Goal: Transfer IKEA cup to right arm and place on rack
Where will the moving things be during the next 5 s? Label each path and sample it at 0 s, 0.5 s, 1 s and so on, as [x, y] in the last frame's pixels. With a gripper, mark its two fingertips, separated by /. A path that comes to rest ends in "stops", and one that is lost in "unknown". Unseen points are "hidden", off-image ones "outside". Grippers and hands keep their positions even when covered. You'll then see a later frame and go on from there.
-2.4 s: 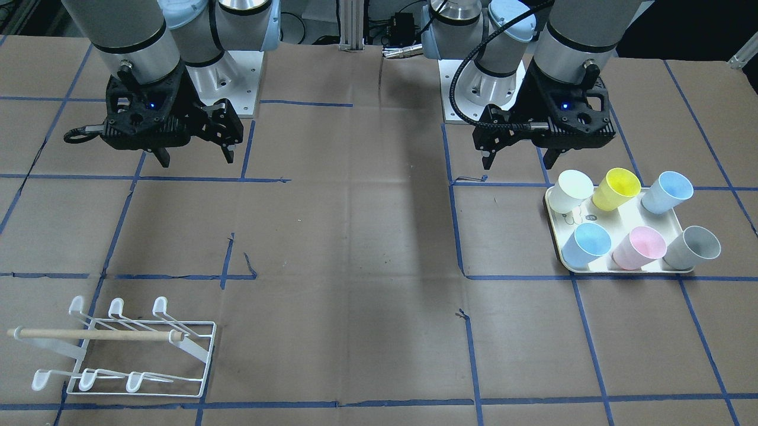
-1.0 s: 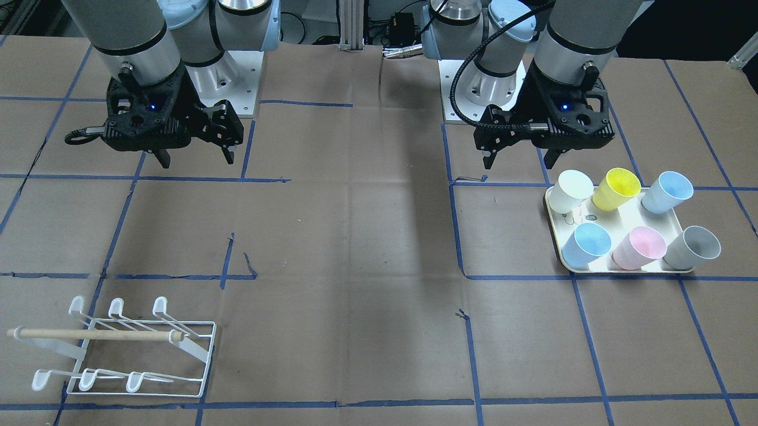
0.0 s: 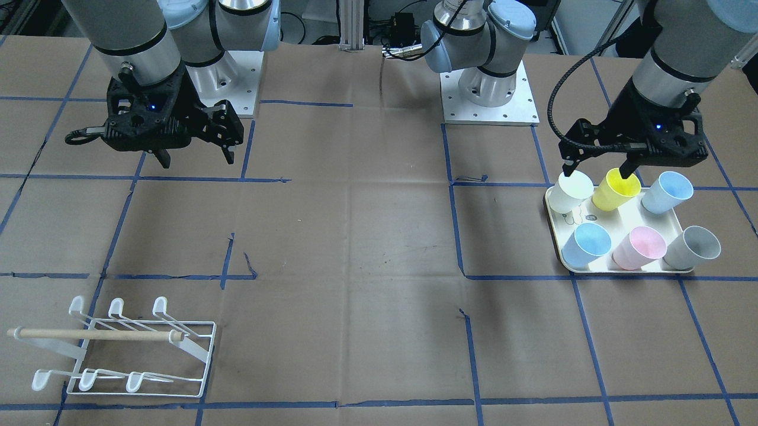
light blue cup: [586, 245] [586, 245] [586, 245] [586, 245] [586, 245] [586, 245] [587, 244] [588, 244] [606, 229] [633, 206] [624, 215]
robot's left gripper: [626, 174]/[575, 172] [651, 169]/[604, 168] [653, 185]/[610, 185] [631, 208]/[589, 207] [609, 231]/[568, 229] [595, 231]/[557, 230] [597, 233]/[561, 233] [583, 236]/[575, 236] [593, 234]/[592, 234] [616, 203]/[614, 203] [621, 188]/[620, 188]
robot's right gripper: [230, 160]/[172, 164] [230, 160]/[173, 164] [250, 166]/[195, 173] [285, 181]/[237, 186] [315, 193]/[273, 197] [321, 191]/[292, 197] [327, 183]/[308, 189] [330, 189]/[312, 195] [330, 190]/[312, 196] [329, 192]/[314, 198] [337, 206]/[322, 217]

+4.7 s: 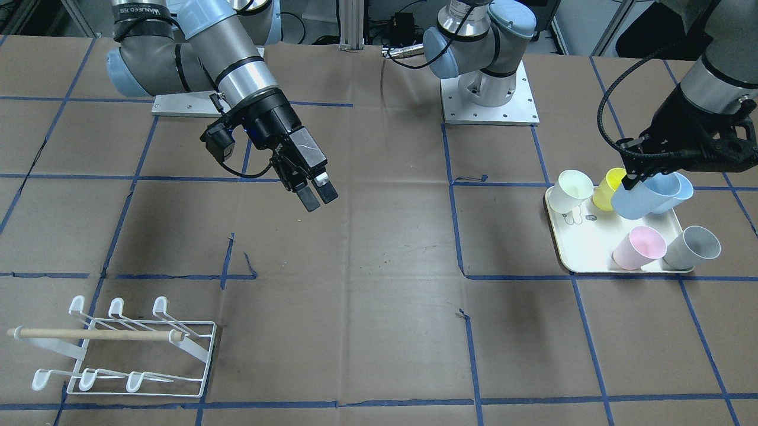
light blue cup: [644, 196] [609, 229] [574, 262] [517, 261] [449, 242] [396, 226] [384, 218] stops
robot's left gripper: [625, 189]/[624, 189] [607, 201]/[606, 201] [569, 240]/[568, 239] [498, 240]/[497, 238] [426, 219]/[425, 218] [388, 203]/[388, 202] [380, 197]/[379, 195] stops
robot's right gripper: [331, 199]/[316, 207] [340, 206]/[326, 218] [336, 201]/[323, 214] [334, 193]/[321, 206] [336, 190]/[323, 204] [335, 193]/[322, 206] [333, 195]/[326, 205] [332, 201]/[329, 209] [336, 209]/[337, 215] [350, 217]/[350, 220] [357, 219]/[357, 222]

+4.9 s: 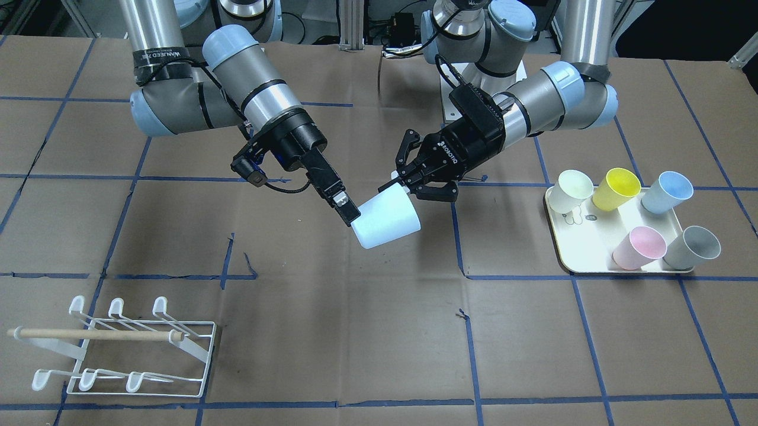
light blue cup: [385, 218] [385, 218] [385, 217] [386, 216] [387, 215] [387, 214] [352, 228] [301, 248] [251, 268] [160, 296] [80, 330]
robot's left gripper: [381, 197]/[380, 196] [381, 197]/[380, 196] [381, 197]/[380, 196] [381, 197]/[380, 196] [382, 198]/[380, 196] [397, 213]/[373, 177] [439, 220]/[402, 175] [503, 242]/[455, 202] [563, 272]/[508, 247] [585, 266]/[530, 253] [574, 227]/[521, 221]
robot's right gripper: [354, 218]/[354, 222] [371, 223]/[369, 226] [382, 227]/[378, 230] [386, 229]/[382, 232] [388, 228]/[384, 230] [387, 228]/[384, 230] [386, 229]/[383, 231] [348, 250]/[347, 252] [257, 280]/[243, 291] [149, 301]/[105, 314] [92, 354]/[37, 364]

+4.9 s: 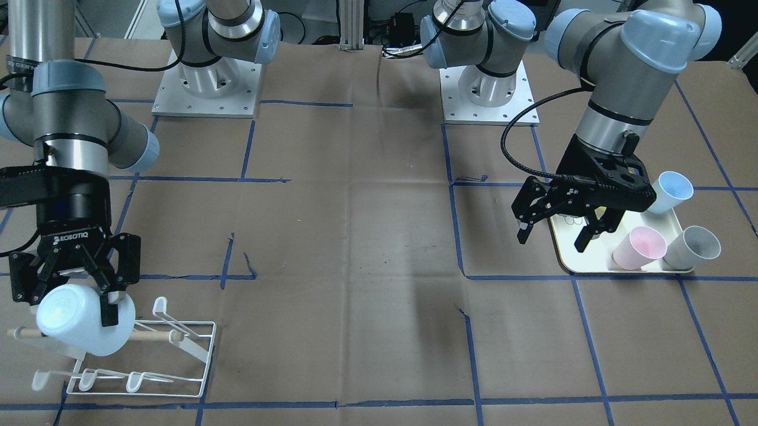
light blue cup: [85, 318] [71, 356] [100, 365] [130, 375] [146, 381] stops
white cup: hidden [571, 192] [571, 192] [571, 192] [571, 192] [571, 192] [571, 192] [571, 192] [571, 192] [571, 192] [595, 188]
robot's left gripper: [574, 241]/[522, 234] [576, 184]/[523, 181] [560, 160]/[505, 159] [559, 148]/[505, 145] [599, 128]/[551, 126] [604, 130]/[562, 129] [599, 158]/[560, 156] [584, 174]/[548, 174] [577, 181]/[543, 181] [566, 185]/[552, 185] [570, 190]/[569, 190]
robot's right gripper: [99, 338]/[45, 348] [98, 377]/[46, 387] [129, 384]/[80, 395] [140, 385]/[92, 396] [148, 378]/[84, 392] [170, 366]/[102, 385] [210, 298]/[138, 325] [243, 191]/[191, 228] [240, 191]/[209, 226] [237, 197]/[214, 229] [238, 198]/[214, 230]

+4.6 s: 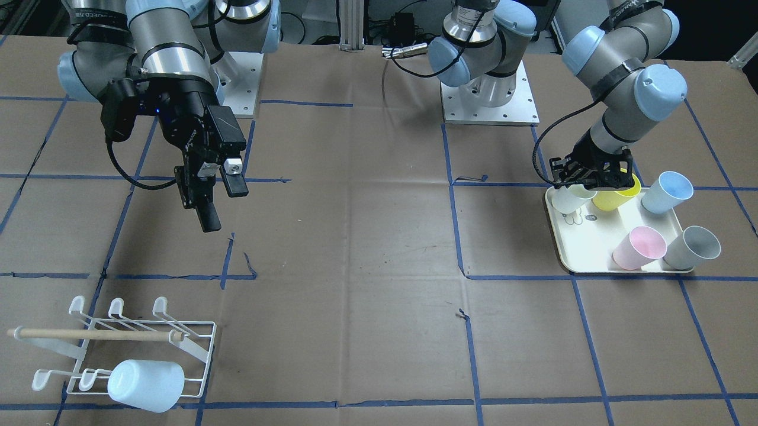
white cup: [571, 192] [598, 188] [625, 184] [636, 194] [614, 231] [593, 268] [557, 286] [500, 276] [442, 266] [408, 259] [401, 256]
robot's left gripper: [564, 185]/[553, 185] [573, 191]/[572, 191] [602, 181]/[600, 181] [638, 177]/[636, 177] [632, 225]/[631, 224] [607, 252]/[605, 251] [530, 264]/[528, 263] [446, 260]/[445, 258] [419, 240]/[418, 239] [400, 235]/[399, 233] [396, 234]/[395, 232]
robot's right gripper: [237, 197]/[214, 229] [238, 198]/[214, 230] [237, 198]/[214, 230] [237, 199]/[214, 231] [238, 201]/[215, 232] [239, 207]/[216, 236] [241, 213]/[219, 240] [251, 226]/[230, 250] [283, 242]/[275, 255] [303, 245]/[307, 250] [343, 258]/[342, 261]

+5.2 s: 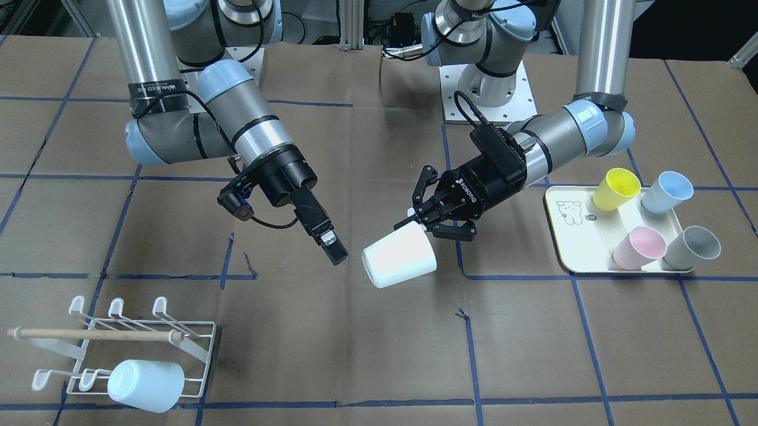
white cup: [399, 256] [399, 256] [399, 256] [399, 256] [399, 256] [399, 255] [400, 255] [400, 254] [401, 253] [401, 252] [367, 269]
robot's left gripper: [396, 234]/[395, 232] [396, 233]/[395, 232] [396, 233]/[395, 232] [396, 233]/[395, 231] [396, 233]/[395, 231] [396, 232]/[395, 231] [396, 233]/[395, 232] [396, 233]/[395, 231] [402, 241]/[390, 222] [434, 250]/[402, 202] [496, 258]/[455, 209]
robot's right gripper: [350, 258]/[348, 260] [364, 252]/[360, 256] [375, 250]/[369, 255] [388, 256]/[380, 260] [397, 261]/[387, 265] [396, 264]/[387, 268] [399, 266]/[390, 270] [401, 266]/[393, 270] [402, 265]/[394, 269] [402, 265]/[394, 269] [387, 274]/[380, 278]

